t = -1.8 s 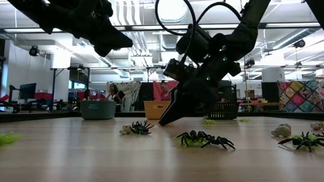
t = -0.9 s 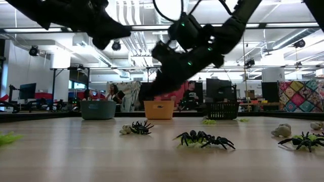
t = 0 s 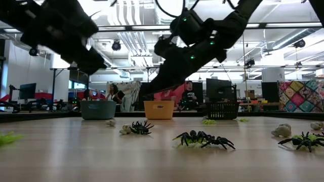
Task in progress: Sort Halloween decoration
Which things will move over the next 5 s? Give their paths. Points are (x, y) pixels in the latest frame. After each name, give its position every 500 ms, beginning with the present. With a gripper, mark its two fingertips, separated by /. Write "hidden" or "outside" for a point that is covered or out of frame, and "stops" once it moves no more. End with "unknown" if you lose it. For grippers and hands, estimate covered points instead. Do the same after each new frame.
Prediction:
robot's left gripper: (104, 67)/(101, 65) (110, 101)/(102, 100) (117, 123)/(112, 125) (117, 133)/(114, 135) (115, 126)/(114, 126) (121, 91)/(121, 91) (105, 89)/(105, 89) (100, 93)/(103, 93) (107, 92)/(110, 91) (121, 73)/(122, 71) (125, 67)/(126, 65)
robot's right gripper: (144, 93)/(144, 93) (151, 85)/(151, 85) (151, 85)/(151, 85) (151, 85)/(151, 85) (151, 85)/(151, 85) (148, 81)/(148, 82) (149, 81)/(149, 81) (149, 81)/(149, 81) (157, 85)/(157, 85) (195, 95)/(195, 95) (302, 96)/(302, 96)

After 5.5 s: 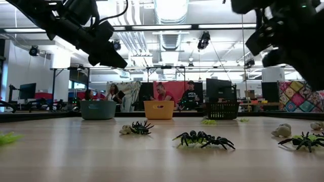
small beige skull: (316, 126) (316, 126) (316, 126) (316, 126) (316, 126) (312, 124) (279, 112) (202, 90) (125, 68) (102, 79) hidden
robot's left gripper: (125, 67)/(126, 65) (125, 67)/(126, 65) (125, 67)/(126, 65) (125, 67)/(126, 65) (125, 67)/(126, 65) (125, 66)/(126, 65) (126, 65)/(127, 63) (124, 48)/(125, 46) (108, 17)/(108, 13) (103, 16)/(103, 11) (103, 18)/(103, 14)
robot's right gripper: outside (312, 92)/(302, 93) (315, 109)/(301, 109) outside/(315, 120) outside/(316, 129) (318, 132)/(316, 132) (269, 107)/(269, 107) (154, 53)/(154, 53) (114, 56)/(114, 56) (103, 76)/(103, 76) (97, 86)/(100, 88)

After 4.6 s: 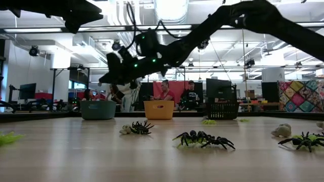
robot's left gripper: (103, 16)/(103, 12) (103, 20)/(103, 15) (103, 28)/(102, 23) (111, 23)/(108, 15) (122, 44)/(118, 37) (128, 82)/(121, 80) (132, 103)/(125, 104) (135, 112)/(128, 116) (132, 126)/(125, 131) (132, 124)/(120, 131) (131, 125)/(120, 131)
robot's right gripper: (101, 80)/(101, 80) (97, 86)/(100, 88) (95, 74)/(97, 77) (126, 50)/(127, 53) (174, 34)/(172, 41) (272, 80)/(267, 85) (242, 79)/(239, 80) (187, 40)/(187, 42) (185, 63)/(185, 64) (183, 62)/(183, 63) (182, 61)/(182, 62)

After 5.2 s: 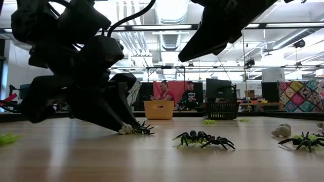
robot's left gripper: (132, 127)/(123, 132) (129, 130)/(128, 131) (134, 124)/(134, 124) (137, 116)/(137, 116) (137, 123)/(137, 123) (135, 130)/(135, 130) (136, 133)/(136, 133) stops
robot's right gripper: (181, 59)/(181, 60) (181, 60)/(181, 61) (180, 58)/(180, 59) (170, 52)/(171, 53) (155, 90)/(156, 91) (156, 103)/(160, 107) (154, 109)/(165, 119) (147, 108)/(158, 118) (143, 118)/(153, 127) (146, 122)/(149, 124) (147, 122)/(148, 123)

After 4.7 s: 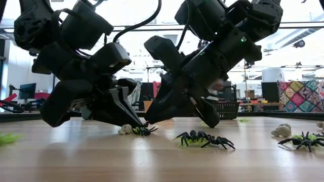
black toy spider: (144, 124) (144, 124) (144, 122) (144, 98) (158, 79) (161, 88) hidden hidden hidden hidden hidden
robot's left gripper: (137, 133)/(137, 133) (139, 130)/(137, 131) (127, 126)/(122, 129) (115, 99)/(111, 101) (113, 54)/(111, 53) (114, 54)/(112, 54) (113, 58)/(111, 57) (74, 94)/(73, 92) (28, 102)/(26, 101) outside outside
robot's right gripper: (147, 122)/(148, 123) (147, 122)/(148, 122) (147, 117)/(147, 117) (144, 95)/(144, 95) (158, 77)/(158, 77) (164, 87)/(164, 87) (160, 85)/(162, 86) (152, 66)/(154, 67) (150, 58)/(152, 60) stops

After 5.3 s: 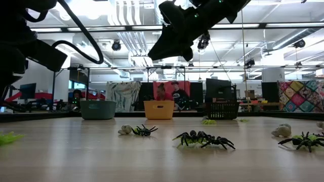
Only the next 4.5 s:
robot's left gripper: outside outside outside (1, 131)/outside (2, 131)/(1, 132) (21, 119)/(20, 119) (9, 76)/(9, 76) outside outside outside
robot's right gripper: (149, 57)/(151, 59) (149, 57)/(151, 59) (149, 57)/(151, 59) (149, 57)/(151, 59) (150, 57)/(151, 59) (150, 57)/(151, 59) (150, 57)/(151, 59) (150, 57)/(151, 59) (146, 52)/(148, 54) (123, 58)/(125, 63)

